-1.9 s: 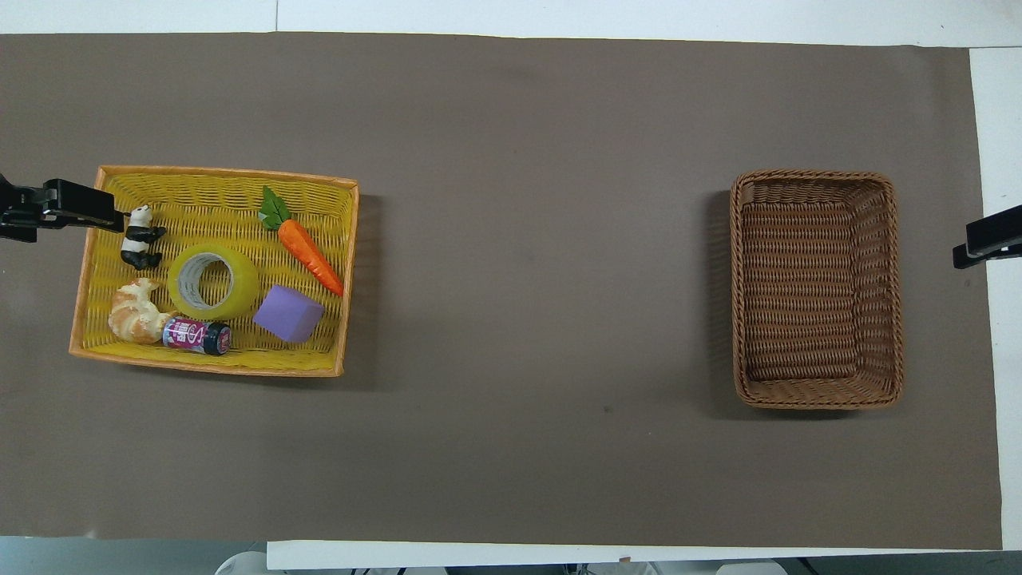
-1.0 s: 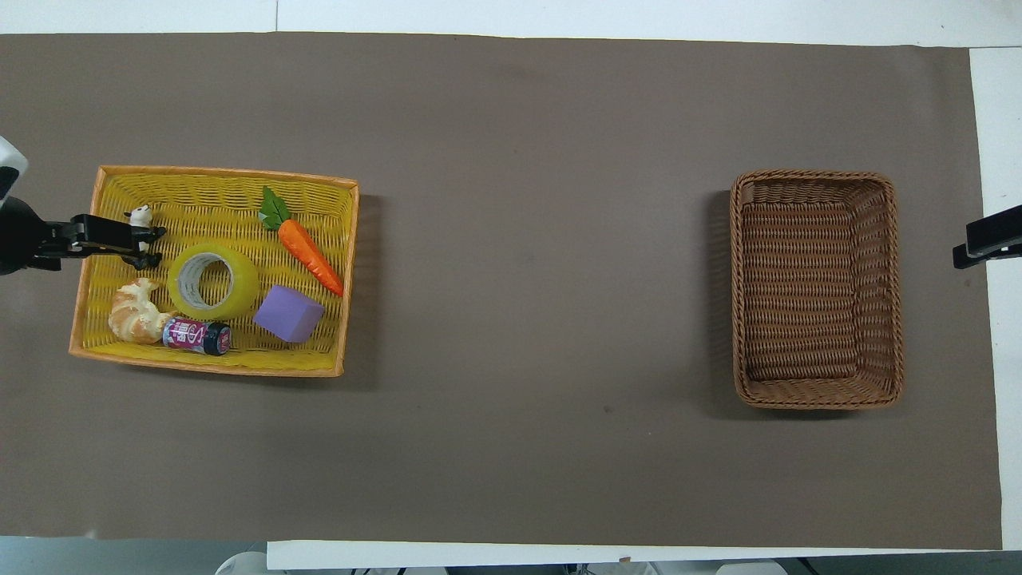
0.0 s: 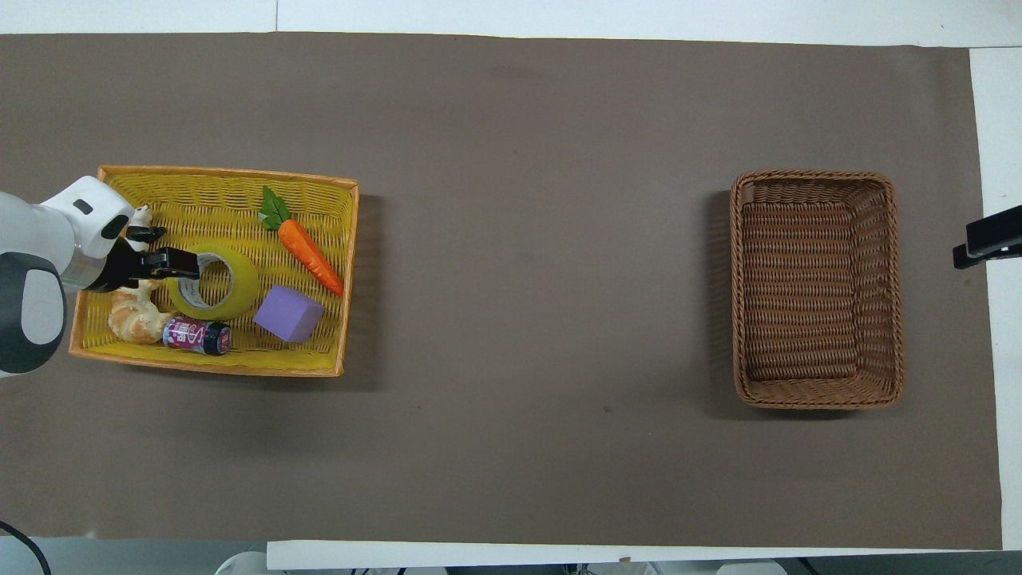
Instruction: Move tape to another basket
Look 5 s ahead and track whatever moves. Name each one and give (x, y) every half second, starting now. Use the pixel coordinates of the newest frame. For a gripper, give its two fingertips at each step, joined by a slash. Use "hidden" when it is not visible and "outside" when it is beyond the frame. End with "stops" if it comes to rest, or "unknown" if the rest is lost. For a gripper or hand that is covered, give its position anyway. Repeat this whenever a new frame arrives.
yellow tape roll: (214, 281) (214, 281) (214, 281) (211, 282) (194, 263) (218, 216) (369, 216) (452, 229) (497, 239) (505, 234) (511, 232)
robot's left gripper: (183, 271)/(125, 280) (187, 281)/(138, 289) (192, 286)/(158, 291) (185, 290)/(172, 292) (169, 272)/(156, 274) (180, 228)/(166, 231) (345, 232)/(331, 239) (431, 251)/(418, 259) (473, 253)/(460, 261) (483, 250)/(470, 258) (483, 250)/(470, 258)
robot's right gripper: outside/(961, 258) outside/(961, 258) outside/(961, 258) outside/(961, 258) outside/(961, 258) outside/(961, 258) outside/(961, 258) outside/(961, 259) outside/(954, 265) (938, 277)/(875, 262) (801, 262)/(772, 234)

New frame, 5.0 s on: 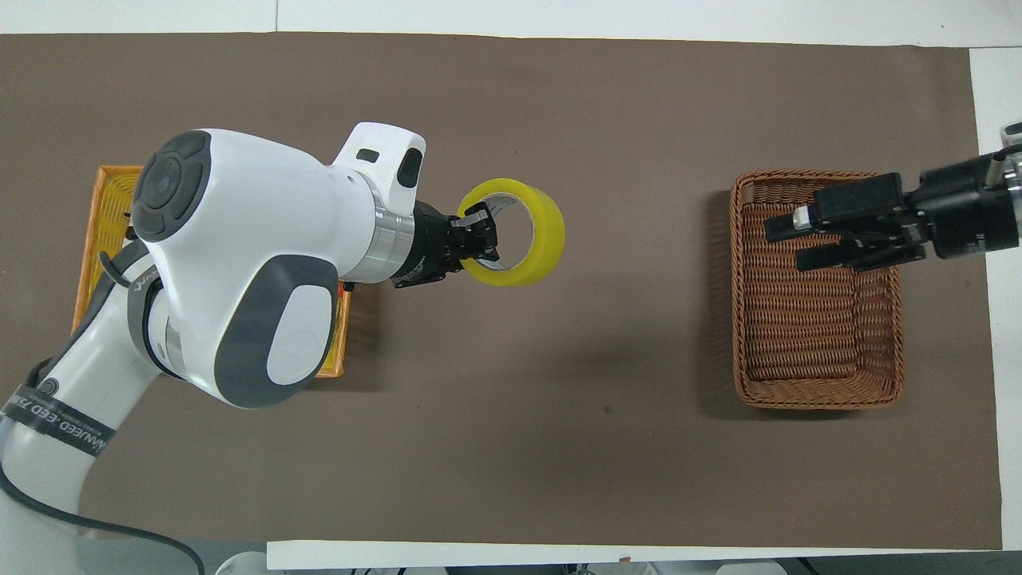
yellow tape roll: (511, 232) (511, 232) (511, 232) (515, 234) (516, 235) (519, 238) (521, 240) (521, 241) (521, 241) (528, 237) (593, 228)
robot's left gripper: (483, 250)/(470, 258) (483, 250)/(470, 258) (483, 250)/(470, 258) (485, 252)/(472, 260) (487, 253)/(474, 262) (491, 256)/(477, 265) (492, 257)/(478, 266) (492, 258)/(479, 267) (499, 254)/(469, 272) (354, 216)/(287, 261) (99, 182)/(36, 232)
robot's right gripper: (793, 260)/(764, 231) (663, 246)/(635, 217) (623, 238)/(592, 214) (609, 233)/(576, 222) (586, 240)/(550, 233) (581, 242)/(545, 235) (571, 243)/(543, 237) (564, 242)/(543, 237) (564, 244)/(543, 238) (567, 243)/(546, 237) (634, 225)/(618, 215)

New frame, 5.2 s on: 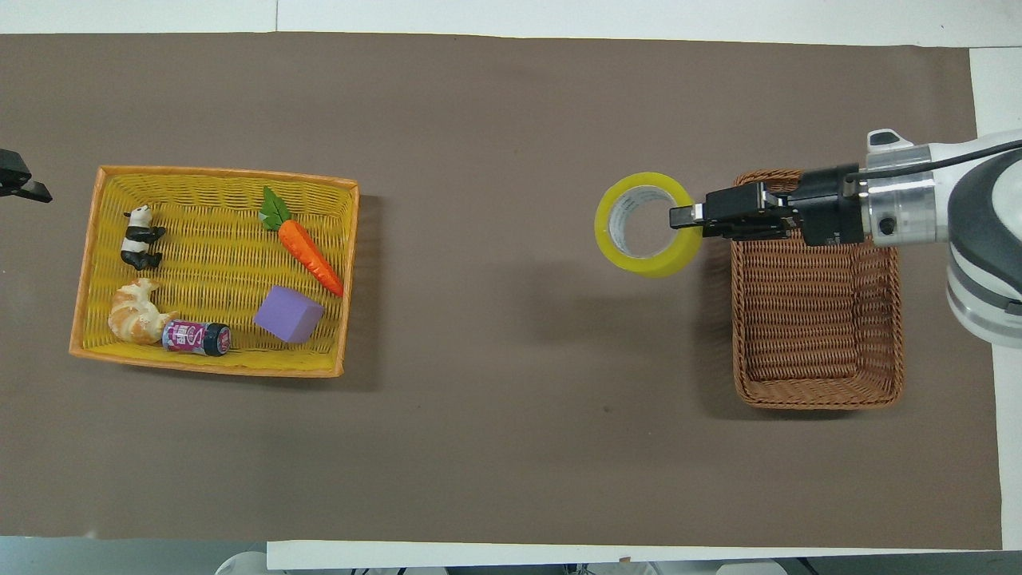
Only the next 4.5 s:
yellow tape roll: (648, 224) (765, 257) (800, 293) (814, 304) stops
robot's left gripper: (30, 190)/outside (43, 190)/outside (49, 189)/outside (55, 192)/outside (70, 207)/outside (84, 231)/(5, 252) (90, 231)/(10, 249) (86, 235)/(5, 252) (78, 236)/outside (92, 237)/(8, 248)
robot's right gripper: (688, 230)/(674, 220) (805, 263)/(793, 256) (840, 299)/(830, 298) (840, 303)/(829, 304) (873, 296)/(850, 302) (935, 261)/(891, 275) (1013, 264)/(936, 271) outside/(976, 279) outside/(959, 268) outside/(969, 261)

